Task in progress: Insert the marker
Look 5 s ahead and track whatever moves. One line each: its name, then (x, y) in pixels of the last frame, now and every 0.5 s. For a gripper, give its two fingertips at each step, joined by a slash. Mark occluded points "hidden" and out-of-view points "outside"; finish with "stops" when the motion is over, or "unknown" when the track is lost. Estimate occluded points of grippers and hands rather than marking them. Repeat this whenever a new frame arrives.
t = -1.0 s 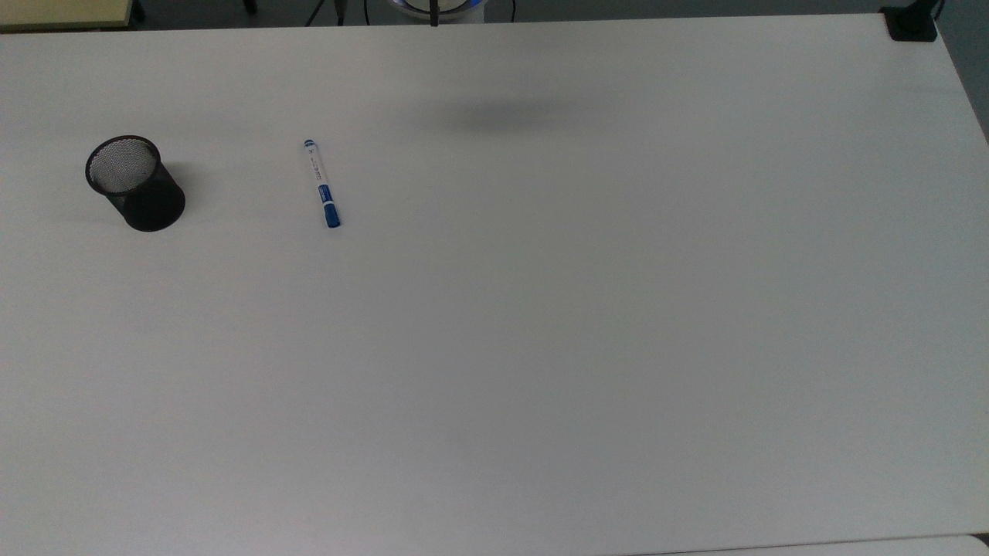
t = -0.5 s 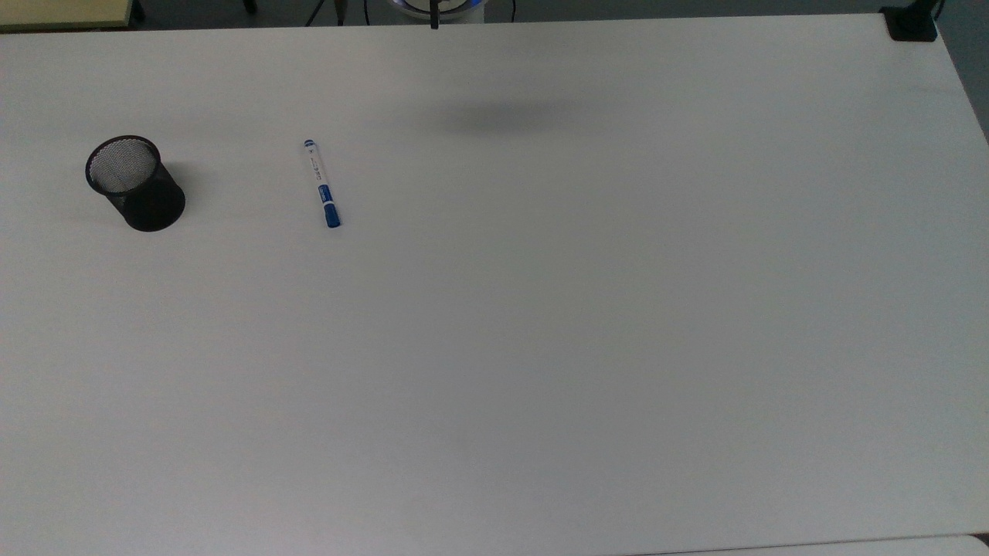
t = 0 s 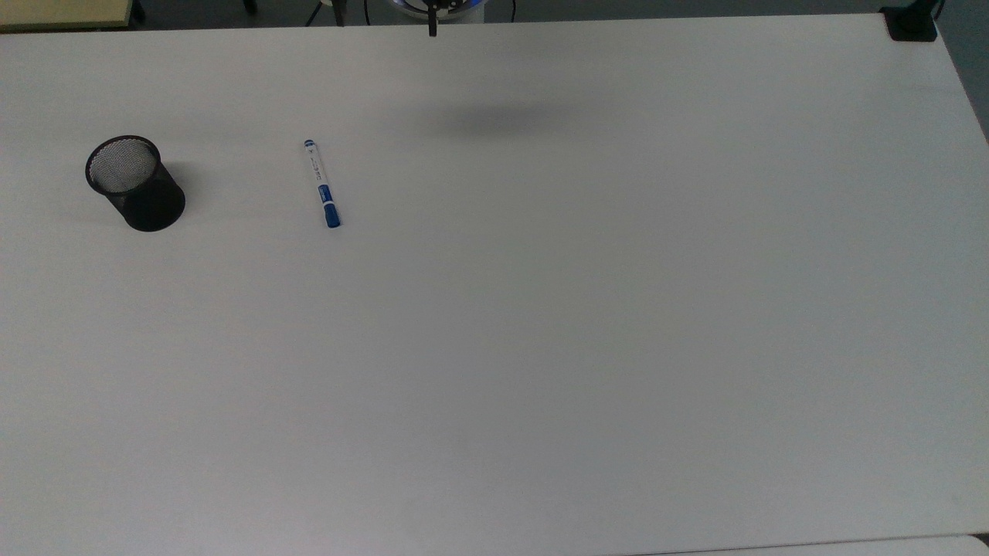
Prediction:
blue and white marker: (321, 184) (321, 184) (321, 184) (321, 184) (321, 184) (318, 188) (247, 184) (157, 179) (98, 174) (126, 182) (134, 187)
gripper: (343, 21)/(426, 28) (308, 102)/(385, 105) (309, 170)/(371, 166) (307, 198)/(352, 194) (314, 207)/(343, 204) (318, 209)/(329, 208) (233, 212)/(246, 214) (133, 190)/(147, 193) (58, 180)/(71, 185) (57, 174)/(76, 181) (59, 173)/(96, 187)

